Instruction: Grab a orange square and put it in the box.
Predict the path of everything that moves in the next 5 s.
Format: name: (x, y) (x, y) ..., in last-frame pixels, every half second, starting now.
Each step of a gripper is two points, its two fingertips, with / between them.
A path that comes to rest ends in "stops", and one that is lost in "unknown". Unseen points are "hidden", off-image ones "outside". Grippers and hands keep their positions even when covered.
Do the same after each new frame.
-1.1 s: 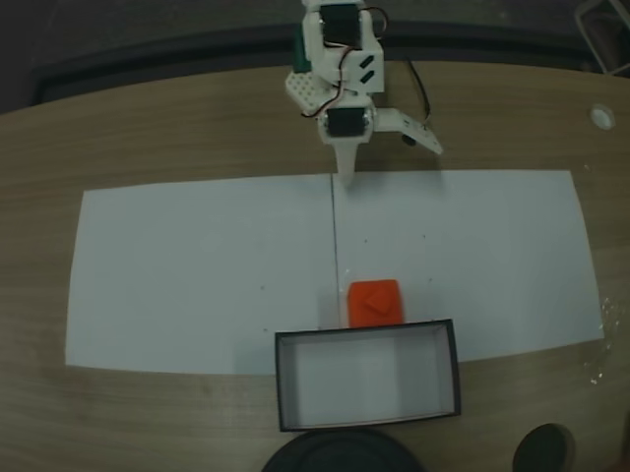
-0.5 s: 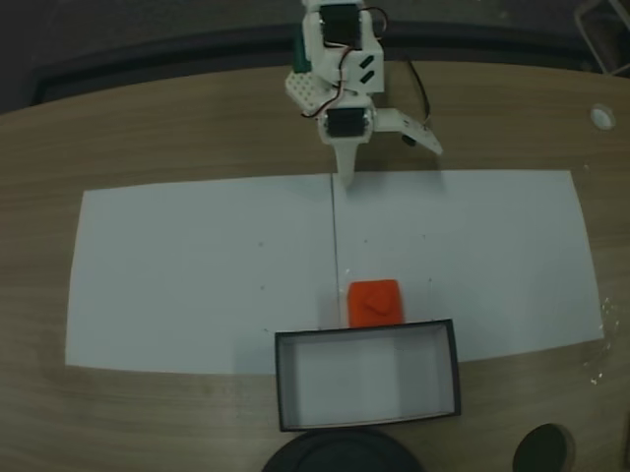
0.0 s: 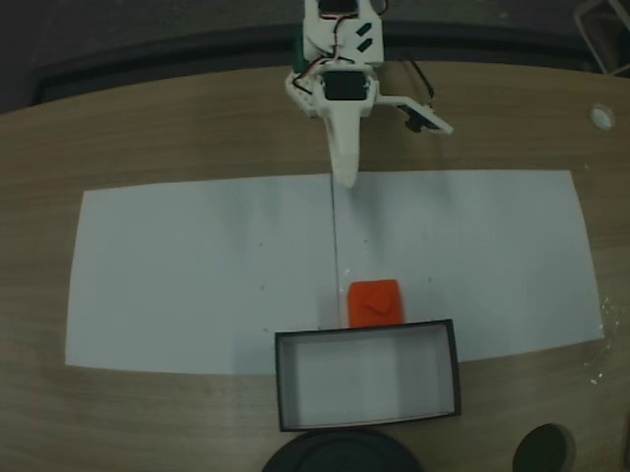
orange cube: (375, 305) (375, 305) (375, 305) (375, 303) (373, 296) (407, 279) (395, 330) (390, 372) (396, 383) stops
gripper: (345, 190)/(345, 190) (383, 224)/(377, 204) (400, 272)/(394, 239) (376, 303)/(373, 261) (378, 321)/(377, 302) (410, 279)/(406, 266) (383, 366)/(382, 349) (374, 360)/(375, 322) (438, 160)/(437, 160) (350, 64)/(350, 64) (333, 186)/(333, 187)

